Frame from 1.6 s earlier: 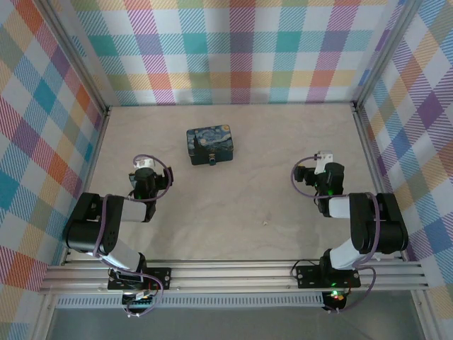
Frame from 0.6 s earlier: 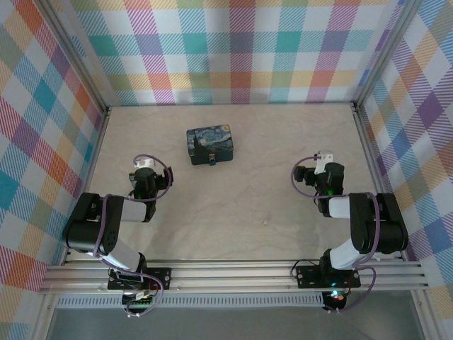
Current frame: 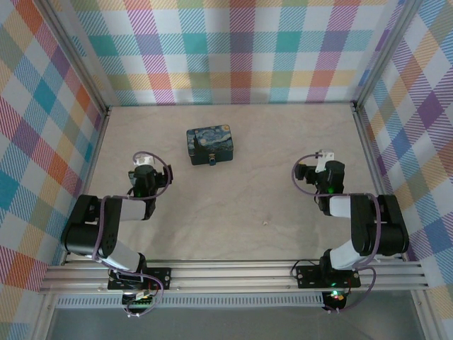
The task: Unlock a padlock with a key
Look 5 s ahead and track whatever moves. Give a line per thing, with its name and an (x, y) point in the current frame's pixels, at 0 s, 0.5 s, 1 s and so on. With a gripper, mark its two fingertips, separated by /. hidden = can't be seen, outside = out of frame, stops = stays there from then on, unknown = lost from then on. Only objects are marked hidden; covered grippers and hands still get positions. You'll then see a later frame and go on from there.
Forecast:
small silver key: (265, 223) (265, 223) (265, 223) (265, 223) (265, 223) hidden hidden hidden hidden (244, 180) (236, 170)
robot's left gripper: (137, 168)/(162, 165) (133, 153)/(158, 147) (164, 158)/(185, 149) (188, 167)/(207, 160) (188, 168)/(207, 160) (188, 168)/(207, 160) (188, 168)/(207, 160) (187, 168)/(206, 160) (197, 161)/(215, 159) (222, 153)/(229, 157) (236, 159)/(239, 163)
robot's right gripper: (302, 162)/(326, 162) (307, 145)/(331, 148) (284, 168)/(303, 173) (266, 204)/(280, 207) (263, 216)/(274, 218) (263, 219)/(271, 220) (264, 220)/(269, 221) (263, 219)/(263, 219) (260, 205)/(260, 205) (246, 178)/(246, 178) (238, 168)/(238, 168)

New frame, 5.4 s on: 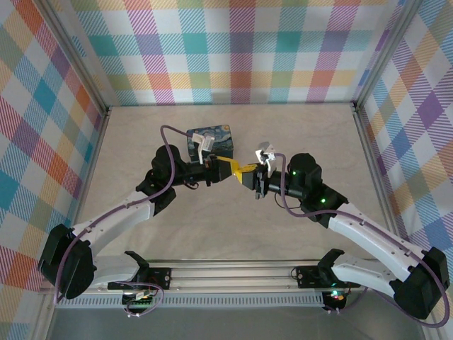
Starry Night tin box: (210, 144) (210, 144) (210, 144) (210, 144) (210, 144) (210, 144) (210, 144) (213, 146) (220, 150) (237, 165) (250, 170)
small silver key: (234, 171) (235, 171) (235, 171) (235, 171) (235, 171) (252, 181) (262, 185) (273, 184) (285, 183) (292, 183) (294, 183)
robot's left gripper: (237, 160)/(238, 161) (237, 159)/(237, 159) (237, 158)/(237, 158) (236, 158)/(236, 158) (231, 155)/(236, 160) (219, 141)/(237, 143) (217, 136)/(238, 140) (223, 138)/(242, 144) (228, 151)/(247, 159) (238, 170)/(256, 180) (257, 172)/(274, 181)
robot's right gripper: (237, 168)/(238, 168) (238, 170)/(241, 167) (234, 172)/(237, 169) (235, 170)/(235, 170) (238, 172)/(239, 171) (257, 180)/(258, 180) (266, 187)/(266, 187) (270, 187)/(270, 187) (288, 187)/(288, 187) (294, 189)/(295, 189) (297, 186)/(298, 186)

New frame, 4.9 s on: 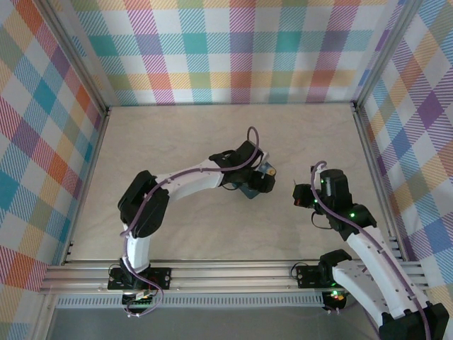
small silver key: (295, 183) (289, 183) (277, 178) (258, 163) (248, 159) (240, 159) (236, 161) (241, 160) (247, 163) stops
robot's left gripper: (252, 173)/(270, 182) (260, 170)/(278, 178) (225, 165)/(244, 171) (216, 174)/(235, 178) (217, 172)/(236, 176) (218, 174)/(236, 177) (225, 179)/(241, 183) (225, 181)/(238, 186) (230, 184)/(240, 189) (236, 182)/(245, 186) (238, 183)/(246, 186)
robot's right gripper: (297, 186)/(298, 186) (294, 187)/(295, 187) (279, 181)/(279, 181) (256, 164)/(256, 164) (244, 160)/(244, 160) (241, 163)/(241, 163) (235, 166)/(236, 166) (244, 157)/(245, 158) (248, 166)/(249, 166) stops

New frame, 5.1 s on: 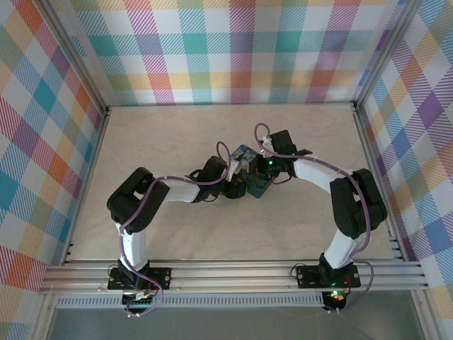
small silver key: (248, 164) (248, 164) (247, 164) (257, 172) (260, 188) (258, 197) (256, 198) (254, 197) stops
robot's left gripper: (239, 183)/(246, 186) (242, 184)/(248, 186) (243, 184)/(248, 186) (247, 187)/(250, 187) stops
robot's right gripper: (249, 168)/(249, 168) (249, 168)/(249, 168) (248, 169)/(248, 169) (260, 168)/(260, 168) (264, 191)/(265, 191) (262, 200)/(262, 199) (259, 200)/(259, 200) (257, 200)/(257, 200) (256, 198)/(256, 198) stops

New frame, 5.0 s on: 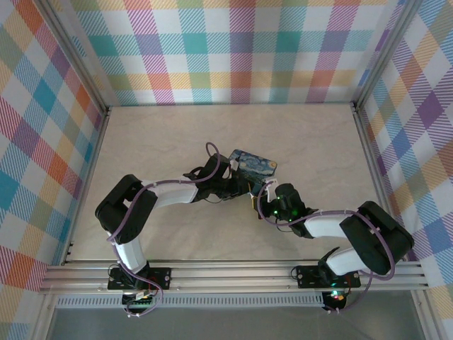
Starry Night tin box: (251, 173) (251, 172) (248, 171) (246, 169) (246, 169) (245, 169) (244, 169) (243, 169) stops
small silver key: (251, 195) (251, 195) (249, 193) (248, 191) (248, 191) (248, 193) (247, 194) (247, 195) (247, 194) (244, 195) (242, 197)
robot's left gripper: (246, 188)/(250, 187) (246, 188)/(250, 187) (246, 186)/(249, 185) (244, 184)/(248, 183) (244, 184)/(248, 183) (244, 187)/(247, 186) (245, 189)/(248, 188) (244, 189)/(249, 188) (238, 187)/(247, 184) (231, 190)/(239, 185) (235, 189)/(241, 183)
robot's right gripper: (254, 197)/(254, 197) (253, 196)/(254, 196) (251, 193)/(251, 192) (249, 190)/(250, 190) (249, 190)/(250, 190) (249, 193)/(250, 192) (250, 195)/(250, 195) (249, 195)/(250, 195) (249, 195)/(250, 194) (246, 195)/(246, 195) (244, 197)/(244, 197)

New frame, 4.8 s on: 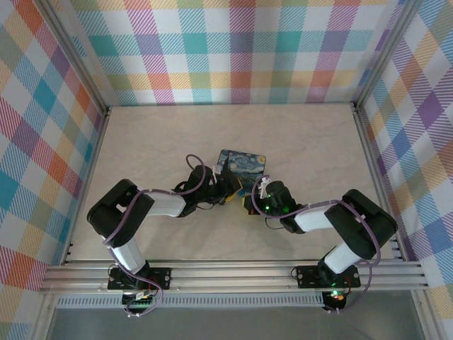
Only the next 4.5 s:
robot's right gripper: (244, 197)/(244, 197) (242, 197)/(243, 197) (240, 195)/(240, 195) (240, 194)/(240, 194) (240, 191)/(246, 192) (247, 185)/(267, 182) (251, 186)/(272, 167) (256, 203)/(266, 179) (249, 205)/(255, 185) (243, 201)/(248, 188)

